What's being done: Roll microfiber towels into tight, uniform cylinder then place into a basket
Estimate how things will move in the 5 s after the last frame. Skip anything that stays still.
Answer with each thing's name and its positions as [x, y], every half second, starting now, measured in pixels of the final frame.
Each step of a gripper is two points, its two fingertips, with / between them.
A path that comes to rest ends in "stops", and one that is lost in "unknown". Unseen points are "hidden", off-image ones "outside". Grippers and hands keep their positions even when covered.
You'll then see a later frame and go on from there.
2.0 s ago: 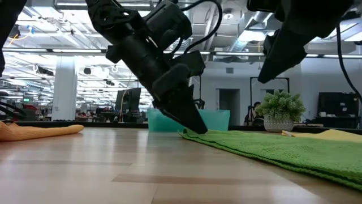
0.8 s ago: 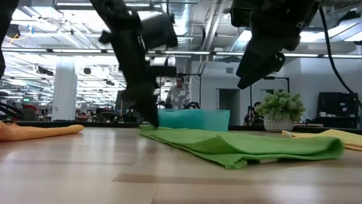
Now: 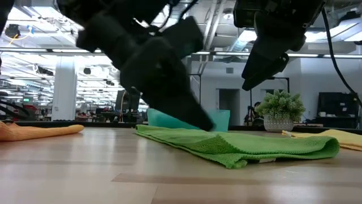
green microfiber towel: [239, 145] [190, 145] [142, 145] [103, 146] [103, 146] [103, 146] [103, 146] [103, 146] [103, 146] [103, 146] [97, 146]
robot's left gripper: [211, 130]/[212, 132] [174, 157]/[170, 163] [109, 152]/[92, 158] [91, 122]/[71, 128] [14, 115]/outside [7, 106]/outside [16, 154]/outside [30, 135]/outside [50, 144]/[10, 165] [48, 148]/[12, 167] [36, 156]/[20, 163]
robot's right gripper: [244, 78]/[244, 90] [240, 87]/[243, 95] [223, 90]/[228, 95] [202, 65]/[203, 73] [194, 80]/[188, 81] [173, 58]/[163, 57] [189, 40]/[170, 45] [181, 90]/[160, 83] [174, 167]/[158, 141] [167, 169]/[158, 148] [163, 159]/[162, 156]

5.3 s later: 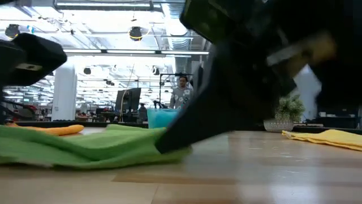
green microfiber towel: [93, 147] [89, 145] [85, 139] [82, 135] [80, 136] [82, 139] [85, 140] stops
robot's left gripper: outside outside outside outside outside [18, 130]/[16, 130] [18, 130]/[11, 132] [14, 130]/outside [33, 70]/outside [59, 126]/[43, 137] [67, 81]/[50, 88]
robot's right gripper: [156, 147]/[156, 146] [134, 119]/[134, 121] [138, 127]/[138, 128] [141, 119]/[141, 120] [144, 126]/[144, 127] [153, 139]/[154, 139] [157, 148]/[157, 148] [159, 149]/[160, 149] stops

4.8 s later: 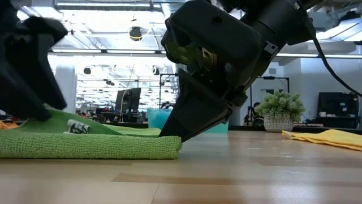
green microfiber towel: [86, 139] [87, 141] [89, 144] [91, 146] [92, 146] [92, 146] [90, 147] [86, 148] stops
robot's left gripper: [64, 109]/[50, 119] [56, 113]/[32, 124] [57, 149]/[37, 161] [42, 158]/[16, 172] [39, 161]/[11, 175] [27, 167]/outside [23, 169]/outside [19, 171]/outside [11, 174]/outside [11, 174]/outside [8, 175]/outside
robot's right gripper: [160, 151]/[160, 151] [160, 151]/[161, 151] [160, 151]/[161, 151] [159, 153]/[164, 155] [166, 130]/[171, 136] [172, 84]/[162, 89] [159, 128]/[148, 120] [150, 169]/[143, 155] [149, 164]/[146, 155] [160, 154]/[152, 142] [165, 147]/[153, 136]

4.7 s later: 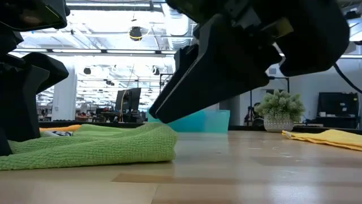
green microfiber towel: [87, 147] [87, 148] [82, 148] [78, 148] [77, 148] stops
robot's left gripper: [9, 175]/outside [8, 176]/outside outside outside outside outside [3, 158]/outside [4, 157]/outside outside outside outside
robot's right gripper: [159, 118]/[151, 114] [164, 157]/[153, 144] [148, 173]/[144, 158] [176, 163]/[167, 152] [155, 80]/[146, 86] [128, 84]/[120, 87] [124, 162]/[117, 145] [122, 159]/[123, 153] [119, 155]/[119, 155] [115, 151]/[115, 151] [115, 150]/[115, 151]

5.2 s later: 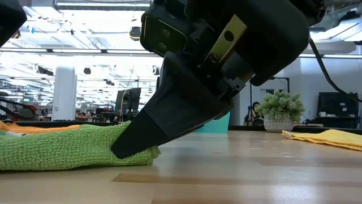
green microfiber towel: [75, 148] [75, 148] [75, 148] [75, 148] [75, 148] [74, 145] [71, 140] [68, 135] stops
robot's right gripper: [115, 150]/[115, 150] [115, 150]/[115, 150] [115, 150]/[116, 151] [117, 151]/[117, 152] [116, 150]/[117, 151] [116, 150]/[117, 151] [115, 149]/[115, 149] [110, 140]/[111, 141] [102, 105]/[102, 106] [118, 130]/[119, 131] [110, 108]/[111, 112]

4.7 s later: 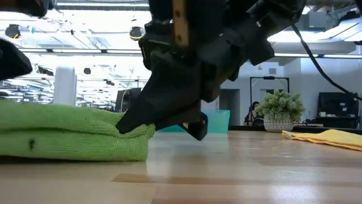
green microfiber towel: [69, 133] [69, 133] [68, 133] [66, 129] [58, 123] [64, 148] [65, 145] [66, 143] [70, 137] [70, 134] [68, 133]
robot's right gripper: [120, 130]/[121, 131] [104, 101]/[105, 103] [107, 105]/[107, 107] [116, 115]/[117, 118] [88, 94]/[89, 95] [100, 148]/[101, 149] [92, 139]/[99, 147] [88, 131]/[102, 147] [88, 118]/[108, 144] [106, 82]/[116, 110] [127, 10]/[107, 50]

